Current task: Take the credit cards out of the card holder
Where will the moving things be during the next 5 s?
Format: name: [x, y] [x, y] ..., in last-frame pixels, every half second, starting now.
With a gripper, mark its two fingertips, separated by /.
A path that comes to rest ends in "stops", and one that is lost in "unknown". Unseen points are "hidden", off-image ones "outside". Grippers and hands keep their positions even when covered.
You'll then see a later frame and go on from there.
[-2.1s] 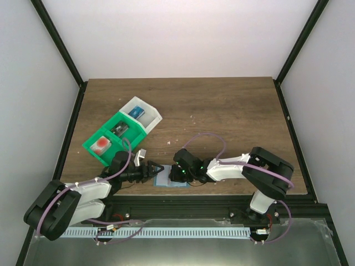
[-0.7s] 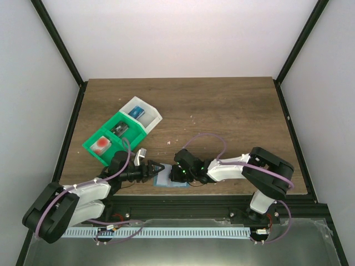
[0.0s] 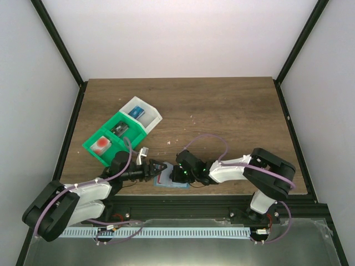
robot's left gripper: [161, 170]/[167, 165] [166, 173]/[171, 169] [166, 170]/[172, 166] [159, 167]/[167, 163] [160, 170]/[168, 166] [156, 166]/[163, 160] [154, 168]/[160, 161] [155, 171]/[162, 164] [155, 171]/[162, 164] [154, 171]/[162, 164] [157, 173]/[164, 166]

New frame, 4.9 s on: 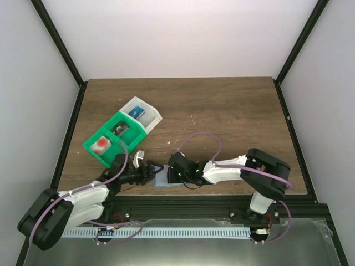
robot's left gripper: [156, 173]/[164, 166] [160, 174]/[166, 167] [162, 173]/[169, 167] [167, 170]/[173, 163] [174, 166]/[180, 160] [176, 164]/[183, 158] [171, 154]/[178, 149] [155, 168]/[163, 161] stops
robot's right gripper: [169, 169]/[169, 169] [169, 169]/[169, 169] [170, 171]/[171, 171] [173, 170]/[174, 170] [182, 165]/[186, 165] [183, 163]/[188, 164] [174, 167]/[178, 167] [166, 172]/[170, 171] [170, 172]/[173, 172] [168, 171]/[168, 171] [167, 171]/[167, 171]

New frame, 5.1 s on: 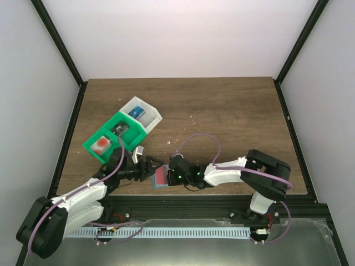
robot's left gripper: [155, 169]/[163, 162] [153, 172]/[162, 165] [155, 172]/[163, 164] [156, 171]/[163, 163] [159, 171]/[165, 163] [162, 171]/[168, 163] [165, 166]/[171, 158] [171, 164]/[178, 157] [165, 164]/[172, 158] [159, 171]/[164, 166] [160, 171]/[164, 167]
robot's right gripper: [168, 171]/[168, 171] [168, 171]/[168, 171] [168, 171]/[168, 171] [168, 170]/[168, 170] [169, 171]/[169, 171] [169, 171]/[170, 171] [180, 168]/[182, 168] [185, 163]/[187, 164] [183, 163]/[186, 163] [179, 165]/[182, 165] [178, 162]/[181, 162]

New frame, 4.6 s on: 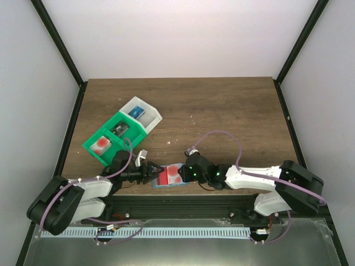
white card with red circles: [174, 174] [174, 174] [173, 175] [173, 175] [173, 174] [167, 169] [161, 165] [169, 173] [173, 178] [175, 181] [170, 165]
robot's left gripper: [159, 173]/[164, 168] [161, 172]/[165, 168] [164, 175]/[168, 171] [167, 174]/[169, 172] [168, 172]/[168, 172] [163, 169]/[163, 169] [155, 162]/[155, 162] [165, 171]/[165, 171] [170, 177]/[170, 177] [169, 177]/[170, 177] [162, 159]/[165, 158]
robot's right gripper: [180, 163]/[182, 163] [179, 164]/[181, 164] [179, 166]/[180, 165] [178, 166]/[180, 166] [178, 166]/[180, 166] [179, 167]/[181, 167] [180, 163]/[184, 162] [185, 156]/[192, 154] [177, 165]/[179, 164] [178, 166]/[178, 166] [177, 153]/[177, 153]

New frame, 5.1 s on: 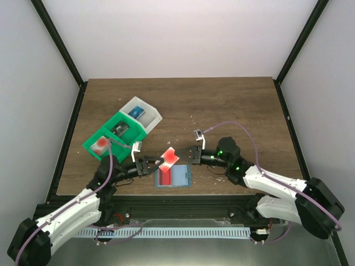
white card with red circles: [168, 160] [167, 151] [167, 151] [160, 147] [138, 135] [115, 138] [105, 142] [101, 144] stops
robot's left gripper: [162, 161]/[163, 159] [161, 158]/[161, 156] [161, 156]/[161, 156] [156, 153]/[156, 153] [137, 136]/[137, 136] [112, 141]/[112, 141] [102, 144]/[102, 144] [99, 146]/[99, 146] [99, 145]/[99, 145] [98, 145]/[98, 145] [96, 147]/[96, 146]
robot's right gripper: [177, 145]/[177, 145] [179, 137]/[179, 137] [179, 139]/[179, 139] [182, 140]/[185, 144] [184, 141]/[190, 147] [184, 146]/[192, 150] [183, 149]/[192, 152] [183, 149]/[193, 152] stops

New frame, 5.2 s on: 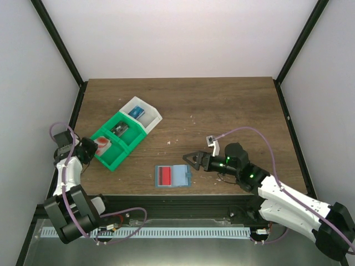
robot's left gripper: [94, 146]/[95, 144] [89, 147]/[92, 143] [85, 146]/[95, 131] [104, 135]/[111, 129] [142, 152]/[145, 150] [152, 164]/[154, 163] [154, 171]/[155, 170] [155, 174]/[155, 174] [157, 173]/[159, 172] [157, 174]/[158, 174] [157, 175]/[157, 175]
robot's right gripper: [186, 148]/[195, 151] [186, 148]/[196, 150] [186, 150]/[197, 153] [186, 154]/[197, 157] [184, 162]/[190, 164] [169, 164]/[175, 165] [166, 166]/[171, 167] [167, 166]/[171, 167] stops

